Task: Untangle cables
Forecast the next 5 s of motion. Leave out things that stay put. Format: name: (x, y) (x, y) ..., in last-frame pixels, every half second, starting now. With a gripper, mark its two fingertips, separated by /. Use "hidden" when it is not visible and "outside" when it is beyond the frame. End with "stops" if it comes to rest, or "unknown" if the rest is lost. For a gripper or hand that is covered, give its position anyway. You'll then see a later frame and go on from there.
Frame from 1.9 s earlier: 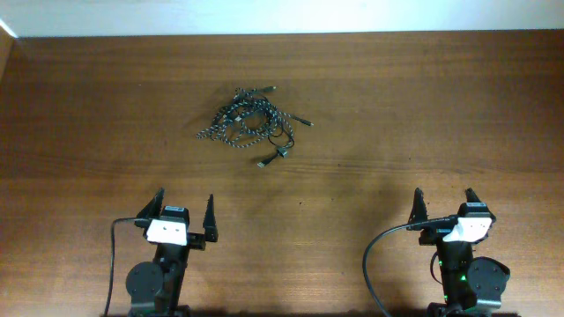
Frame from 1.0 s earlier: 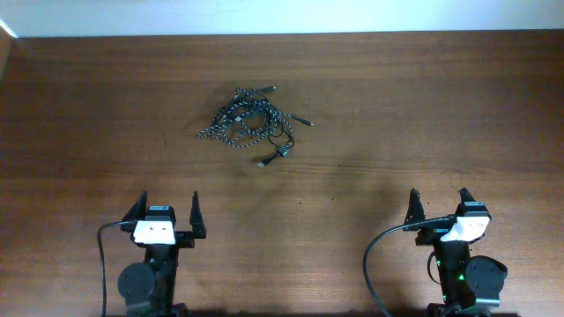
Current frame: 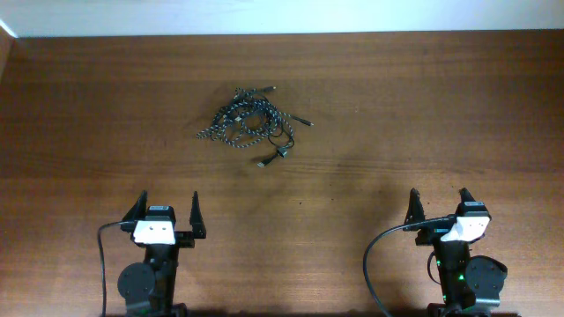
robot's left gripper: (147, 192)/(195, 193) (147, 192)/(195, 193) (147, 192)/(195, 193) (147, 192)/(195, 193) (147, 192)/(195, 193) (147, 192)/(195, 193) (148, 192)/(196, 193) (172, 188)/(214, 196) (162, 139)/(202, 133) (174, 142)/(210, 133) (211, 97)/(254, 80)
robot's right gripper: (414, 190)/(461, 190) (414, 190)/(461, 190) (414, 190)/(461, 190) (417, 189)/(465, 189) (447, 175)/(500, 185) (441, 176)/(490, 176) (379, 137)/(402, 138) (366, 142)/(366, 148) (365, 143)/(370, 141) (418, 147)/(448, 153) (423, 172)/(464, 174)

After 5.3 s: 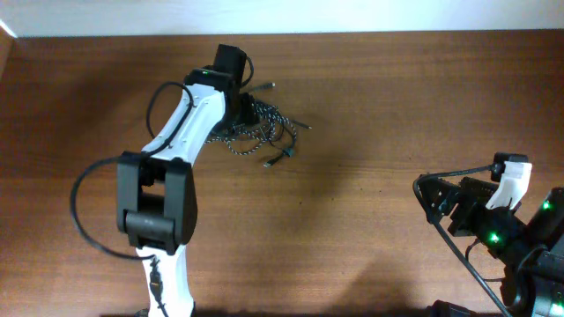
black-and-white braided cable: (249, 126) (257, 150) (278, 168) (356, 161) (264, 140) (218, 133) (245, 159) (207, 200) (248, 168) (288, 136) (265, 152)
thick black cable: (259, 122) (263, 145) (282, 165) (355, 165) (265, 145) (220, 147) (246, 174) (205, 207) (241, 175) (277, 143) (262, 160)
thin black cable: (271, 131) (269, 154) (281, 172) (348, 172) (259, 157) (219, 164) (248, 193) (218, 240) (247, 200) (276, 161) (260, 172)
robot's left gripper: (220, 123)/(254, 113) (236, 119)/(237, 119) (269, 129)/(269, 129) (289, 142)/(317, 155) (255, 150)/(256, 150) (209, 126)/(209, 126) (240, 154)/(242, 152) (186, 152)/(188, 148) (206, 229)/(209, 198) (268, 153)/(268, 153) (269, 164)/(269, 164)
robot's right gripper: (421, 177)/(461, 180) (393, 169)/(417, 185) (333, 147)/(333, 148) (369, 147)/(369, 147) (370, 141)/(370, 141) (272, 185)/(276, 167) (263, 160)/(264, 158) (415, 158)/(417, 161) (359, 168)/(381, 176) (345, 174)/(359, 177) (293, 158)/(312, 169)

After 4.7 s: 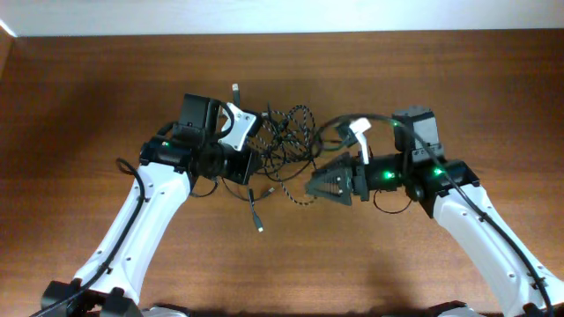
black-and-white braided cable: (284, 145) (252, 156) (220, 167) (343, 190) (339, 187) (293, 163) (294, 155) (304, 156) (312, 157) (315, 164) (318, 159)
thick black cable: (276, 150) (253, 166) (231, 183) (329, 197) (327, 194) (294, 155) (297, 143) (306, 144) (314, 145) (318, 152) (321, 149)
thin black cable: (273, 166) (251, 176) (229, 187) (339, 201) (337, 199) (293, 179) (286, 177) (297, 177) (310, 177) (326, 178) (339, 170)
robot's left gripper: (261, 162)/(262, 162) (281, 171)/(281, 171) (220, 182)/(225, 181) (255, 185)/(289, 165) (334, 189)/(341, 183) (267, 138)/(268, 137) (277, 141)/(277, 141) (273, 133)/(273, 133) (290, 123)/(291, 123) (306, 148)/(306, 149) (226, 175)/(262, 154)
robot's right gripper: (307, 190)/(314, 178) (312, 152)/(312, 152) (560, 136)/(560, 136) (524, 125)/(547, 140) (449, 117)/(481, 131) (327, 171)/(349, 160) (324, 189)/(334, 180) (329, 183)/(329, 183) (392, 160)/(409, 154) (358, 165)/(368, 161) (511, 124)/(511, 125)

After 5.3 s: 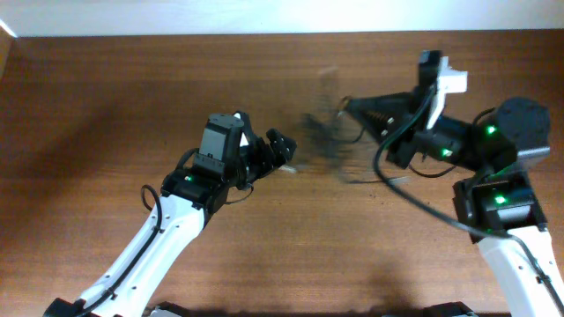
black-and-white braided cable: (326, 137) (330, 220) (319, 195) (307, 169) (309, 169) (320, 193) (282, 173) (231, 147) (230, 154) (261, 150) (297, 139)
thick black cable: (326, 130) (329, 217) (313, 190) (298, 164) (296, 161) (305, 182) (284, 169) (242, 154) (234, 162) (260, 153) (289, 137)
thin black cable: (339, 154) (326, 214) (307, 196) (289, 178) (294, 190) (317, 226) (297, 207) (257, 190) (247, 194) (259, 181) (272, 161)
robot's left gripper: (265, 164)/(295, 143) (308, 186)/(338, 169) (274, 148)/(274, 148) (270, 145)/(270, 145) (234, 203)/(260, 181) (249, 164)/(277, 156) (299, 176)/(307, 164) (202, 125)/(203, 125) (230, 139)/(230, 139) (241, 154)/(241, 155) (210, 156)/(238, 149)
robot's right gripper: (349, 105)/(349, 105) (334, 135)/(335, 124) (350, 154)/(369, 153) (284, 175)/(316, 179) (355, 101)/(355, 101) (331, 140)/(331, 139) (330, 151)/(330, 151) (339, 151)/(360, 152) (251, 188)/(253, 178) (324, 132)/(324, 132) (327, 138)/(327, 138)

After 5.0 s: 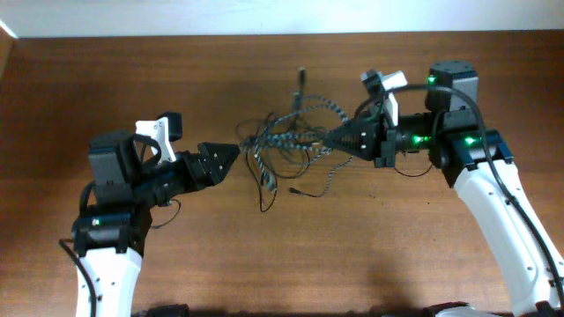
black-and-white braided cable: (297, 139) (291, 152) (285, 165) (282, 171) (305, 151) (319, 124) (289, 152) (249, 192) (210, 233) (237, 143) (282, 138)
thick black cable: (289, 137) (284, 143) (279, 150) (286, 147) (294, 131) (309, 100) (285, 129) (252, 175) (219, 220) (236, 136) (278, 126)
thin black cable: (272, 161) (268, 158) (264, 155) (271, 152) (282, 143) (291, 130) (271, 157) (245, 194) (219, 231) (248, 162) (273, 145)
robot's left gripper: (210, 156)/(238, 149) (253, 186)/(251, 139) (219, 194)/(220, 193) (272, 129)/(272, 129) (236, 160)/(270, 155) (253, 147)/(291, 154) (285, 176)/(296, 172) (176, 177)/(179, 174) (231, 237)/(234, 234) (245, 131)/(245, 130) (247, 162)/(249, 161)
robot's right gripper: (327, 138)/(327, 138) (316, 147)/(316, 147) (395, 106)/(429, 112) (312, 146)/(320, 147) (294, 114)/(294, 114) (319, 54)/(319, 54) (302, 60)/(302, 60) (475, 84)/(485, 93) (364, 126)/(398, 140) (296, 149)/(309, 150) (308, 117)/(308, 117)

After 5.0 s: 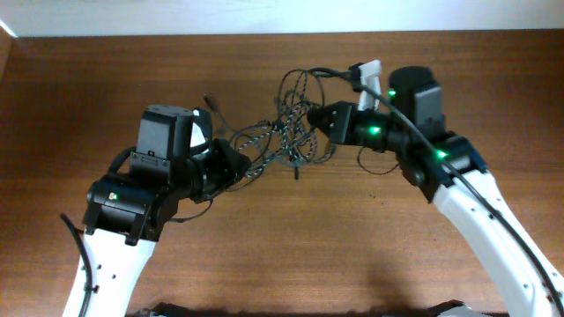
black-and-white braided cable: (282, 138) (352, 119) (360, 116) (348, 130) (331, 156) (283, 150) (308, 133) (309, 143) (329, 145) (377, 138) (395, 148)
thick black cable: (278, 126) (352, 88) (355, 100) (344, 112) (326, 140) (276, 129) (299, 119) (304, 124) (304, 117) (285, 113) (256, 137)
thin black cable: (273, 145) (304, 141) (305, 143) (309, 146) (302, 154) (260, 147) (274, 146) (276, 150) (286, 150) (306, 146) (313, 150)
robot's left gripper: (247, 162)/(249, 161) (316, 107)/(343, 100) (314, 124)/(331, 108) (323, 117)/(327, 108) (289, 180)/(289, 180) (267, 115)/(268, 114) (270, 150)/(287, 128) (300, 103)/(315, 92) (290, 48)/(290, 48) (192, 126)/(192, 126) (165, 139)/(165, 139)
robot's right gripper: (308, 117)/(308, 117) (378, 69)/(379, 69) (378, 72)/(378, 72) (354, 86)/(354, 86) (469, 90)/(471, 92) (314, 157)/(331, 149) (322, 115)/(322, 115) (322, 121)/(322, 121) (333, 120)/(333, 120) (420, 115)/(447, 131) (441, 68)/(474, 88)

